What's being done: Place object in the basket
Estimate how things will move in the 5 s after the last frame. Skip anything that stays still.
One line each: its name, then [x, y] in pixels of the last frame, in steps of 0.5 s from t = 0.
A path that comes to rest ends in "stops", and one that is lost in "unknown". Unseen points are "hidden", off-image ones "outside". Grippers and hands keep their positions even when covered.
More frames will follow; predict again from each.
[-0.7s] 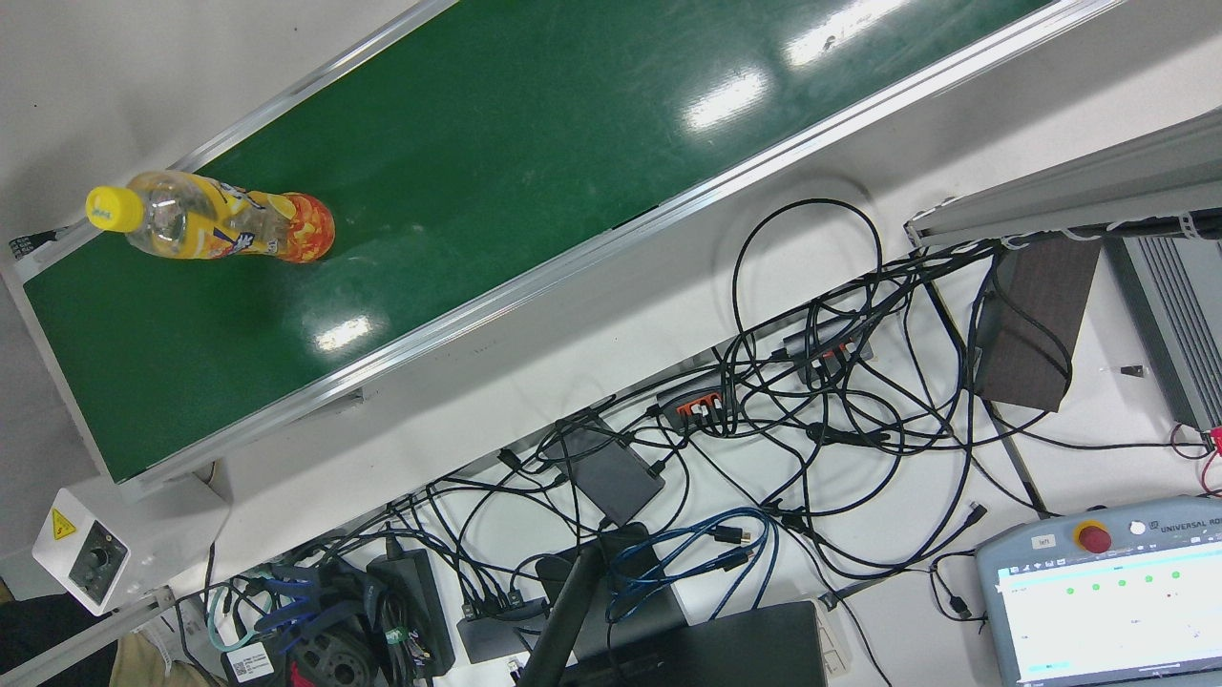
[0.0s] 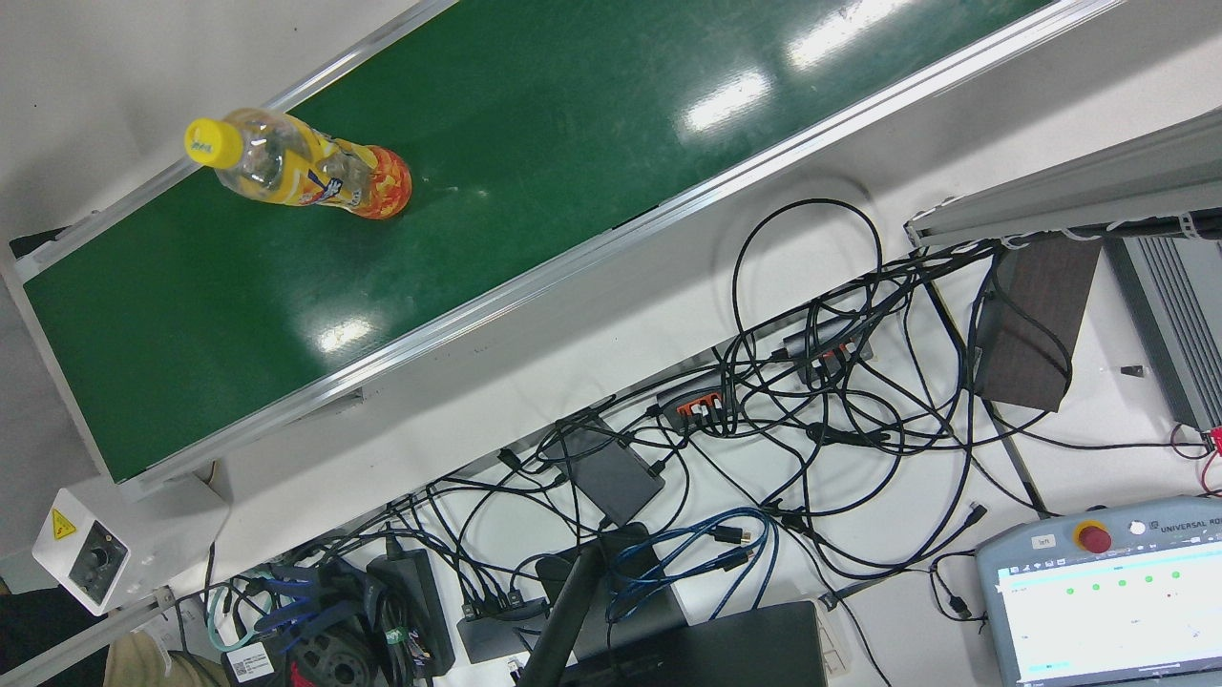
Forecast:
plastic bottle with yellow cap and label: [305, 164] [370, 127] [437, 88] [509, 47] [582, 17] [659, 8] [720, 0] hidden hidden hidden hidden

